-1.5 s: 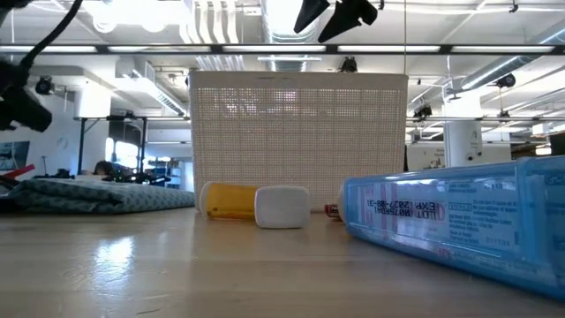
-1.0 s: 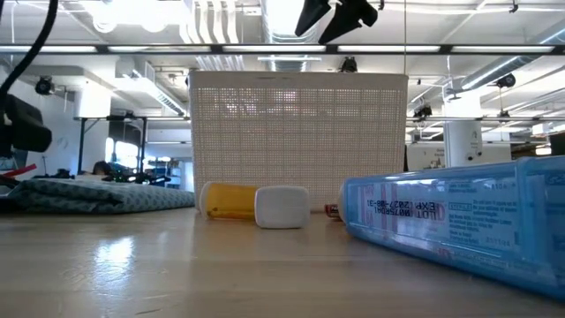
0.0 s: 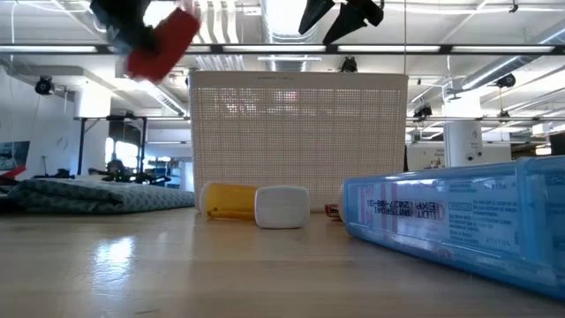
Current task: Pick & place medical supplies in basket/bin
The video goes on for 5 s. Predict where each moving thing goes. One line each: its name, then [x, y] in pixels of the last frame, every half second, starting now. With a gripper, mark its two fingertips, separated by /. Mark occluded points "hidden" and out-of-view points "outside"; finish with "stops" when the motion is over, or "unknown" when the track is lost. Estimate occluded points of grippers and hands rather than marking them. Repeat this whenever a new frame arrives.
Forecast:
white plastic bottle: [282, 207] [282, 207] [282, 207] [282, 207] [282, 207] [282, 207] [282, 207] [294, 206] [299, 206] stops
robot's left gripper: [165, 63]/[163, 57] [239, 54]/[243, 50] [240, 60]/[250, 53] [184, 46]/[179, 26] [89, 82]/[82, 44] [56, 106]/[33, 51] [43, 107]/[12, 51] [48, 105]/[21, 51] [48, 106]/[21, 52] [62, 105]/[40, 56] [62, 104]/[39, 53]
robot's right gripper: [302, 33]/[324, 43] [305, 30]/[327, 41] [331, 37]/[352, 45] [317, 43]/[335, 62] [261, 55]/[285, 86] [232, 144]/[266, 154] [229, 190]/[257, 185] [228, 210]/[252, 203] [216, 169]/[231, 173] outside/[292, 2] [294, 49]/[321, 57]

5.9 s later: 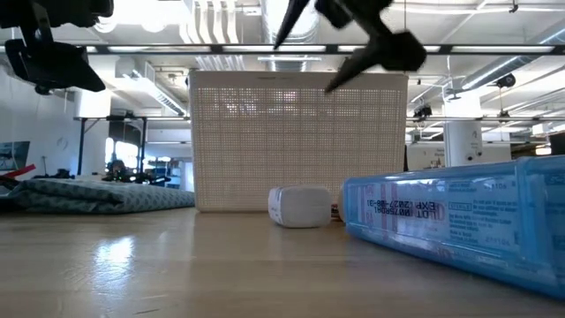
white plastic bottle: [299, 206] [296, 205] [292, 205] [290, 205] [265, 159] [250, 58] [284, 11] hidden hidden hidden hidden
robot's left gripper: [101, 84]/[91, 29] [103, 87]/[93, 31] [103, 88]/[93, 33] [101, 94]/[91, 41] [101, 94]/[91, 41] [104, 94]/[95, 42] [107, 94]/[99, 43] [105, 98]/[97, 49] [112, 98]/[109, 53] stops
robot's right gripper: [278, 55]/[323, 93] [261, 140]/[313, 167] [252, 172]/[307, 183] [258, 207]/[313, 213] [266, 201]/[298, 204] outside/[234, 6] [282, 46]/[303, 56] [285, 54]/[313, 64] outside/[369, 23] [377, 104]/[396, 124] [374, 185]/[390, 188]

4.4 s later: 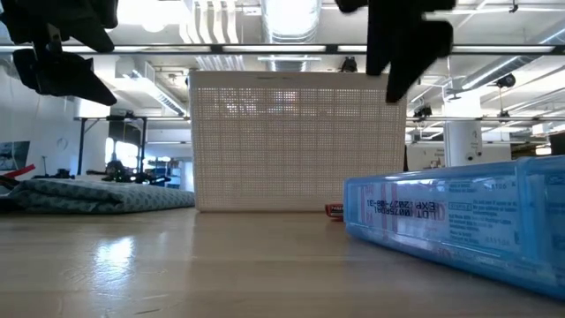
robot's left gripper: [114, 98]/[112, 53] [113, 98]/[110, 53] [112, 98]/[109, 54] [112, 99]/[109, 55] [112, 98]/[110, 54] [113, 96]/[111, 50] [111, 95]/[108, 47] [128, 98]/[131, 55] [173, 122]/[181, 80] [242, 178]/[259, 148] [316, 217]/[341, 199]
robot's right gripper: [376, 76]/[392, 102] [379, 179]/[395, 183] [375, 210]/[395, 208] [376, 208]/[389, 209] [277, 25]/[291, 41] [316, 64]/[331, 71] [309, 45]/[339, 62] [400, 25]/[438, 48] [419, 144]/[466, 165] [392, 189]/[427, 207] [396, 204]/[428, 224]

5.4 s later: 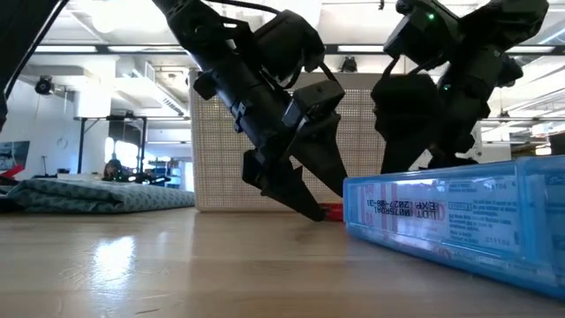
flat red medicine box: [360, 213] [363, 214] [364, 215] [330, 155] [272, 66] [273, 28] [297, 62] hidden hidden hidden hidden
robot's left gripper: [319, 218]/[345, 201] [318, 219]/[343, 204] [317, 220]/[342, 206] [290, 176]/[311, 158] [274, 59]/[292, 29] [254, 15]/outside [250, 57]/[267, 49] [231, 52]/[245, 39] [225, 14]/outside [233, 54]/outside [200, 103]/[221, 37]
robot's right gripper: [383, 190]/[410, 218] [378, 188]/[394, 205] [385, 198]/[385, 198] [351, 155]/[351, 155] [291, 52]/[291, 52] [294, 19]/[294, 19] [317, 64]/[317, 64] [338, 79]/[351, 84] [339, 17]/[357, 40] [506, 53]/[537, 81] outside

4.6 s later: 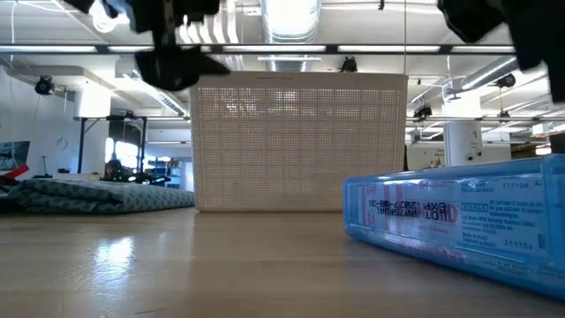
blue first aid kit: [470, 219] [470, 219] [463, 222] [454, 225] [443, 225] [432, 226] [438, 231] [442, 232] [442, 228] [440, 220] [449, 181]
robot's left gripper: [229, 67]/[230, 3] [206, 102]/[231, 33] [302, 223]/[381, 136] [304, 280]/[393, 208] [309, 275]/[391, 211] [299, 283]/[377, 224] [283, 302]/[352, 254] [283, 302]/[343, 261] [296, 295]/[356, 250] [292, 294]/[352, 246] [297, 277]/[356, 219]
robot's right gripper: [529, 70]/[562, 99] outside [535, 175]/[556, 219] [547, 189]/outside [487, 157]/[504, 214] [465, 90]/[478, 156] [459, 138]/[480, 184] [488, 182]/[515, 225] [478, 200]/[502, 248] [459, 122]/[475, 177] [431, 14]/[443, 83]

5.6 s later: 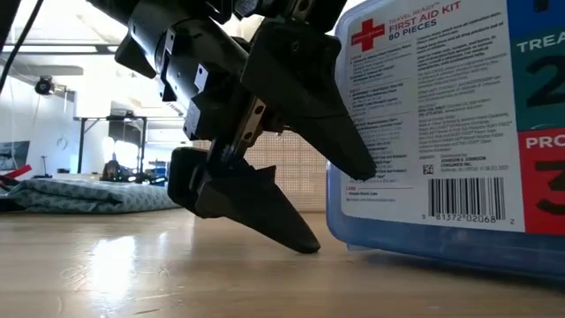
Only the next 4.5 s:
blue first aid kit: [461, 129] [462, 133] [472, 129] [485, 122] [490, 126] [491, 131] [491, 138] [502, 129] [524, 132] [516, 136]
robot's left gripper: [311, 267]/[362, 221] [307, 271]/[357, 226] [316, 263]/[370, 212] [376, 195]/[439, 124] [385, 142]/[448, 78] [392, 130]/[452, 67] [384, 136]/[443, 75] [346, 154]/[400, 110] [348, 152]/[398, 113] [348, 142]/[396, 101]
robot's right gripper: outside outside/[450, 51] outside/[488, 38] outside/[493, 23] outside/[520, 55] outside/[544, 70] outside/[560, 102] outside outside outside

